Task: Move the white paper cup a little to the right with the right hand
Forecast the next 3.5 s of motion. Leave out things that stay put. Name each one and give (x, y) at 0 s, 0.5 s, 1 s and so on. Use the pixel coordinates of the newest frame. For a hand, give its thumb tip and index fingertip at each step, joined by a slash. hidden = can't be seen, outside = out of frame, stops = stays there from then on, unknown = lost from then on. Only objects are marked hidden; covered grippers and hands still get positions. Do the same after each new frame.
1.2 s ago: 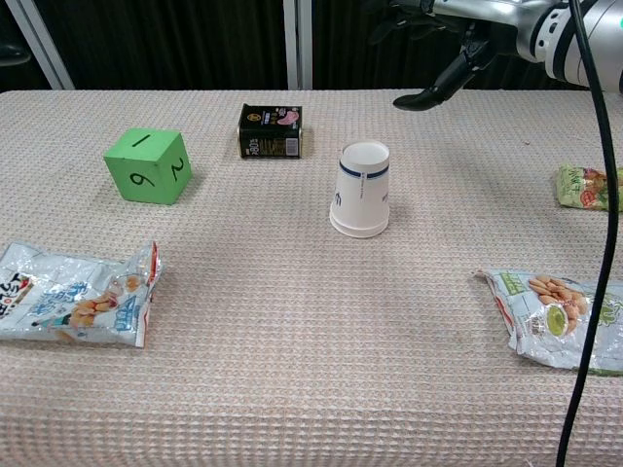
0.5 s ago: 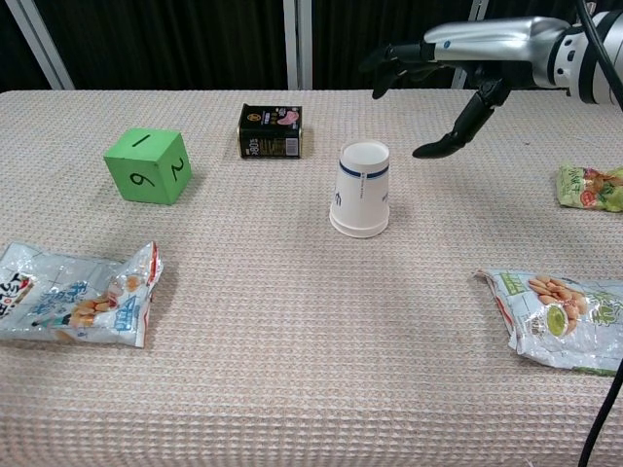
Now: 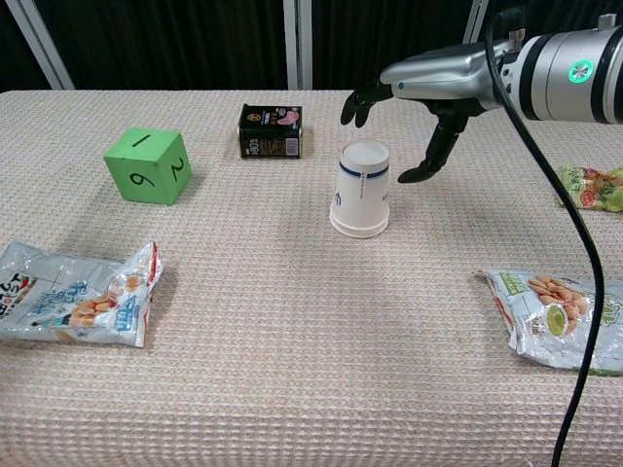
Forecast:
white paper cup: (362, 186) (362, 185) (362, 181) (370, 125) (402, 130) (429, 177) (427, 196) (427, 196)
right robot hand: (399, 180)/(344, 123) (378, 172)/(338, 138) (376, 167)/(344, 139) (391, 109)/(358, 76) (424, 115)/(393, 82) (449, 164)/(418, 134) (460, 185)/(428, 144) (481, 187)/(446, 130)

